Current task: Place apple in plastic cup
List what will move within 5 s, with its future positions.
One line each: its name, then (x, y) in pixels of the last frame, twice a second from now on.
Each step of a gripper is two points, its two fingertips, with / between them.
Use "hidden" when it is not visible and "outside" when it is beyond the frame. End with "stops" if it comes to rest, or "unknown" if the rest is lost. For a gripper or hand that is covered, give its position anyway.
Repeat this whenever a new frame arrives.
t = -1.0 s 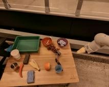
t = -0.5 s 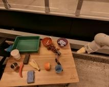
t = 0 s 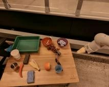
robot's right gripper: (79, 53)/(89, 52) (79, 53)/(89, 52) (79, 53)/(89, 52) (76, 53)/(86, 52) (66, 56)/(75, 52) (58, 60)/(67, 54) (57, 61)/(65, 55) (48, 66)/(56, 58) (44, 67)/(52, 60) (42, 68)/(50, 61) (43, 68)/(49, 63)

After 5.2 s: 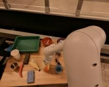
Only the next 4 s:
red-orange apple: (46, 68) (49, 63) (55, 59) (59, 60) (59, 65) (59, 65) (59, 66) (59, 67) (58, 68)
robot's right gripper: (44, 67)/(48, 64) (47, 62)/(48, 62) (56, 55)/(56, 55) (59, 57)/(60, 57) (60, 63)/(60, 63) (59, 63)/(60, 63) (57, 66)/(62, 63) (56, 67)/(62, 62) (56, 66)/(62, 62)

